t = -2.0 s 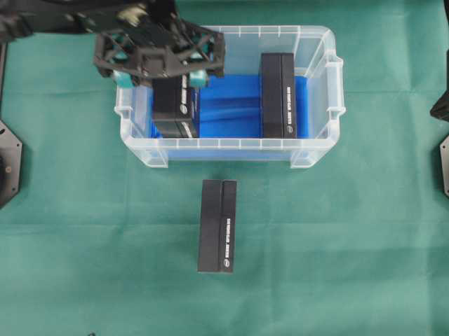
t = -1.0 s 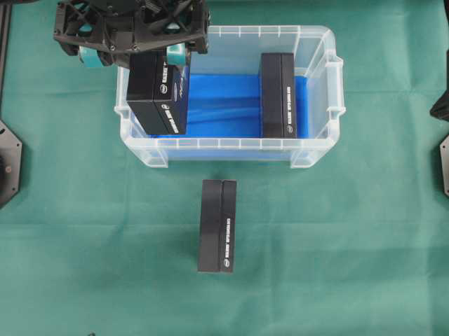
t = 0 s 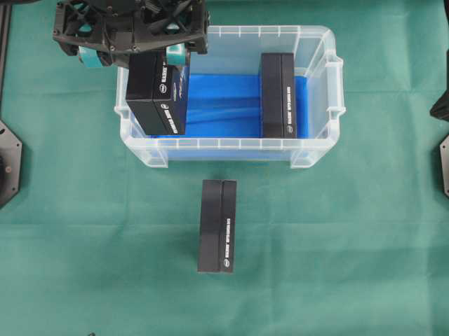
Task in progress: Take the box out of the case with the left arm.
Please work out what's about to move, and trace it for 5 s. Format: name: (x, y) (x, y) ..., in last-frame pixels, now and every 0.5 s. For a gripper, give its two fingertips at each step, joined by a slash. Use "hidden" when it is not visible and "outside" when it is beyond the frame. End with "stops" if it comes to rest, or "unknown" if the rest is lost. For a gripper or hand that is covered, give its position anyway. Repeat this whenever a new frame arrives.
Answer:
black box with blue print: (159, 81) (159, 81) (158, 92) (146, 174) (135, 214) (133, 229) (148, 229) (157, 229) stops
left gripper: (126, 73)/(180, 71) (126, 73)/(180, 71) (126, 85)/(180, 84) (114, 179)/(171, 180) (103, 224)/(159, 226) (106, 239)/(157, 242) (125, 238)/(170, 240) (136, 238)/(178, 240) (134, 238)/(177, 240) (123, 244)/(186, 244) (110, 243)/(178, 242)

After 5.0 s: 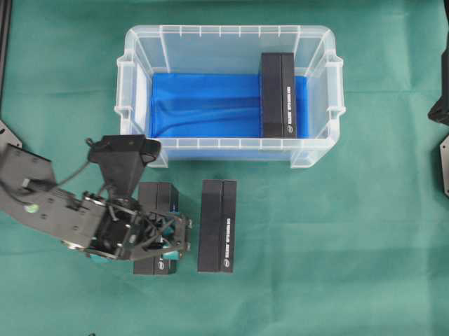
left gripper: (112, 244)/(180, 243) (71, 232)/(145, 230) (52, 228)/(129, 226) (20, 228)/(89, 226) (0, 213)/(53, 213) (0, 153)/(44, 151) (0, 94)/(32, 90) (6, 92)/(45, 89) (35, 86)/(99, 83) (95, 82)/(172, 80) (179, 84)/(255, 86)

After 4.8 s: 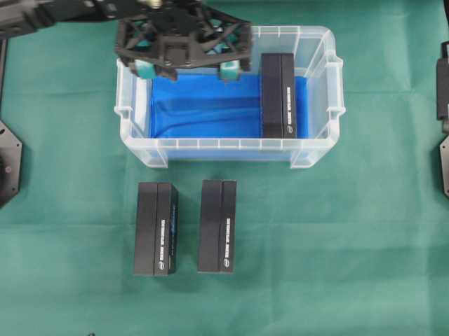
left gripper: (154, 81)/(229, 81) (213, 89)/(289, 92) (238, 97)/(311, 101) (243, 97)/(315, 101) (244, 95)/(316, 99) (244, 94)/(316, 97) (244, 95)/(314, 98) (243, 100)/(310, 103) (245, 104)/(311, 105) (248, 106)/(308, 107) (250, 108)/(303, 108)

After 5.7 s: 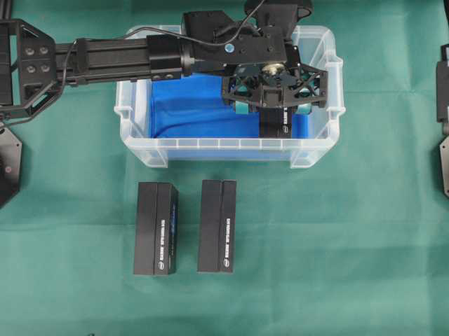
black box with white lettering: (275, 96) (278, 93) (282, 89) (287, 84) (288, 82) (286, 82) (286, 82) (286, 82) (290, 108) (291, 172) (289, 212)
left gripper: (254, 110)/(296, 110) (256, 101)/(301, 102) (258, 90)/(307, 91) (262, 81)/(313, 82) (261, 79)/(314, 81) (260, 78)/(313, 81) (260, 78)/(313, 81) (260, 79)/(313, 81) (263, 104)/(317, 107) (262, 170)/(317, 173) (261, 213)/(315, 216)

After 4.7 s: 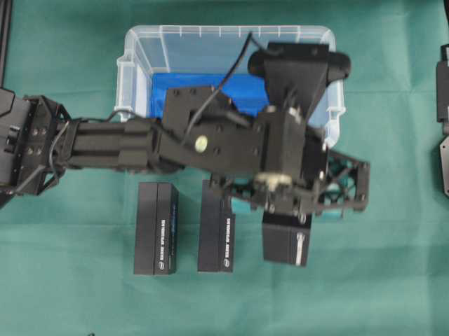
black box with white lettering: (289, 204) (289, 217) (283, 229) (274, 234) (276, 230) (273, 234) (271, 239) stops
left gripper: (260, 203)/(316, 207) (261, 219)/(315, 222) (258, 234)/(307, 236) (254, 241)/(295, 241) (256, 239)/(296, 238) (253, 245)/(293, 244) (250, 250)/(292, 249) (246, 251)/(289, 251) (233, 248)/(300, 253) (233, 244)/(304, 247) (233, 236)/(313, 239)

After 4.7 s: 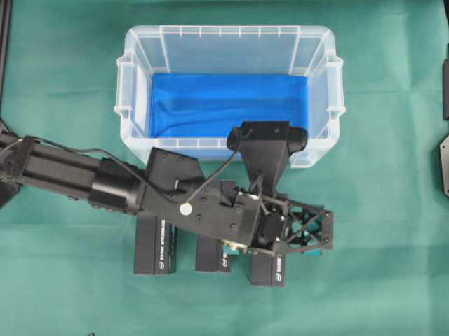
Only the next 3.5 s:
left gripper: (232, 239)/(307, 242) (234, 235)/(316, 237) (191, 241)/(271, 243) (136, 246)/(216, 248) (52, 247)/(129, 246) (36, 243)/(112, 242) (19, 196)/(95, 194) (3, 135)/(77, 132)

